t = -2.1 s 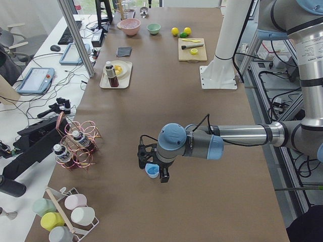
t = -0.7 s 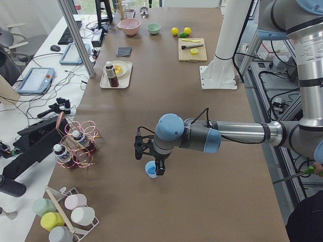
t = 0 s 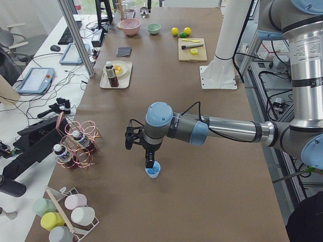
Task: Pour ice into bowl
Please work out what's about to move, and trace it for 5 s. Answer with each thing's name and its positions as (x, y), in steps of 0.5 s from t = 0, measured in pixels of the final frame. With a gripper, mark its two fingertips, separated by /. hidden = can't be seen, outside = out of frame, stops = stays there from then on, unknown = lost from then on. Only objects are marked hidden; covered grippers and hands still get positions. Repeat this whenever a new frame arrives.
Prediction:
green bowl: (154, 29) (154, 29) (154, 29) (154, 29) (154, 29) (152, 29) (151, 30) (146, 27) (141, 27) (139, 31) (139, 41)
robot's left gripper: (148, 166)/(148, 148) (144, 164)/(141, 146) (147, 164)/(141, 148) (149, 159)/(141, 146) (153, 163)/(143, 151) (161, 174)/(149, 164) (159, 159)/(146, 150) (159, 150)/(147, 143) (162, 156)/(149, 150) (164, 165)/(151, 160) (165, 168)/(152, 164)
robot's right gripper: (150, 14)/(151, 10) (147, 20)/(147, 16) (146, 25)/(146, 21) (149, 26)/(149, 21) (152, 30)/(152, 25) (153, 30)/(153, 28) (152, 29)/(152, 29) (147, 26)/(147, 26) (142, 21)/(142, 21) (141, 27)/(141, 27) (140, 38)/(140, 37)

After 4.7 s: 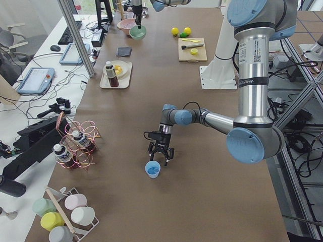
light blue cup: (153, 169) (153, 169) (153, 169) (153, 170) (152, 170) (152, 170) (153, 171) (153, 171) (150, 156) (147, 131) (143, 105)
green bowl: (138, 33) (140, 45) (143, 57) (147, 67) (150, 77) (153, 85) stops
robot's left gripper: (164, 166)/(152, 162) (165, 170)/(152, 166) (164, 172)/(151, 168) (164, 171)/(151, 168) (161, 170)/(148, 167) (160, 172)/(146, 169) (161, 177)/(147, 174) (160, 179)/(148, 176) (154, 167)/(144, 165) (145, 138)/(135, 135) (147, 112)/(138, 108)
robot's right gripper: (140, 31)/(140, 30) (141, 42)/(141, 42) (146, 53)/(146, 53) (149, 64)/(149, 64) (151, 75)/(151, 75) (155, 82)/(155, 81) (153, 82)/(153, 80) (135, 59)/(138, 54) (125, 33)/(127, 29) (133, 17)/(133, 14) (144, 11)/(143, 9)

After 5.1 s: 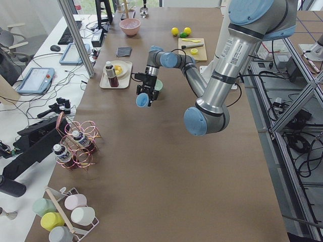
light blue cup: (143, 100) (150, 90) (157, 80) (158, 76) (159, 73) (159, 71) (156, 74) (152, 78) hidden hidden hidden
robot's left gripper: (148, 108)/(140, 105) (155, 95)/(147, 92) (162, 86)/(153, 82) (167, 80)/(159, 76) (166, 77)/(158, 73) (164, 74)/(156, 70) (160, 79)/(152, 75) (157, 79)/(148, 76) (156, 79)/(148, 76) (156, 76)/(148, 74) (156, 76)/(148, 74)
robot's right gripper: (145, 10)/(145, 8) (148, 8)/(148, 4) stops

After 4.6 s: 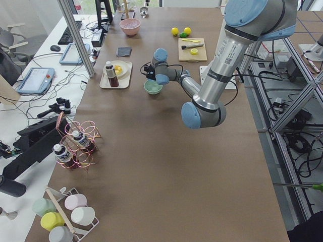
light blue cup: hidden hidden hidden (148, 77) (139, 82) (131, 86) (132, 97) (137, 112) (142, 128) (145, 144) (146, 155)
robot's left gripper: (156, 76)/(148, 73) (156, 76)/(148, 74) (155, 75)/(147, 73) (151, 73)/(143, 71) (143, 74)/(134, 72) (133, 85)/(123, 81) (129, 102)/(119, 97) (138, 118)/(128, 113) (147, 133)/(137, 131) (150, 153)/(140, 152) (153, 163)/(142, 161)
robot's right gripper: (148, 8)/(149, 4) (148, 8)/(149, 4) (149, 8)/(150, 4) (149, 8)/(150, 4) (149, 8)/(150, 4) (149, 8)/(150, 4) (148, 7)/(149, 4) (148, 7)/(149, 4) (146, 9)/(148, 6) (143, 16)/(146, 12) (140, 27)/(143, 22)

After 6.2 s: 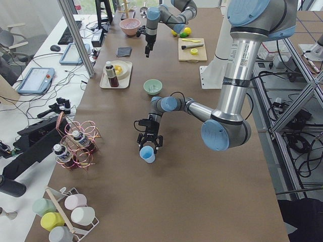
green bowl: (153, 87) (153, 87) (153, 87) (153, 87) (153, 86) (153, 86) (151, 80) (148, 65) (145, 50) (146, 38) (149, 29)
robot's left gripper: (154, 155)/(141, 153) (151, 143)/(139, 140) (148, 135)/(136, 132) (136, 137)/(126, 132) (123, 145)/(118, 134) (117, 148)/(116, 133) (118, 155)/(119, 139) (119, 169)/(122, 151) (120, 180)/(123, 161) (119, 172)/(121, 154) (125, 171)/(126, 152)
robot's right gripper: (147, 57)/(151, 51) (153, 72)/(155, 64) (151, 78)/(153, 71) (149, 82)/(151, 75) (151, 83)/(152, 79) (153, 84)/(153, 82) (151, 80)/(151, 80) (143, 66)/(143, 65) (143, 49)/(143, 48) (146, 34)/(146, 34) (148, 25)/(148, 25)

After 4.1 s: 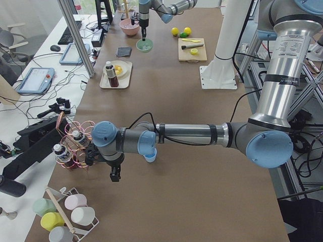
green bowl: (144, 45) (147, 35) (150, 28) (152, 26) (155, 24) (156, 24) stops
robot's left gripper: (119, 178)/(122, 160) (119, 171)/(121, 153) (128, 171)/(129, 152) (136, 173)/(136, 154) (141, 175)/(141, 156) stops
robot's right gripper: (144, 44)/(144, 43) (147, 31)/(147, 31) (149, 24)/(148, 24) (150, 22)/(150, 22) (153, 22)/(153, 22) (155, 22)/(155, 22) (156, 23)/(155, 22) (156, 23)/(155, 21) (154, 20)/(152, 17) (152, 12)/(151, 8) (153, 5)/(152, 1)

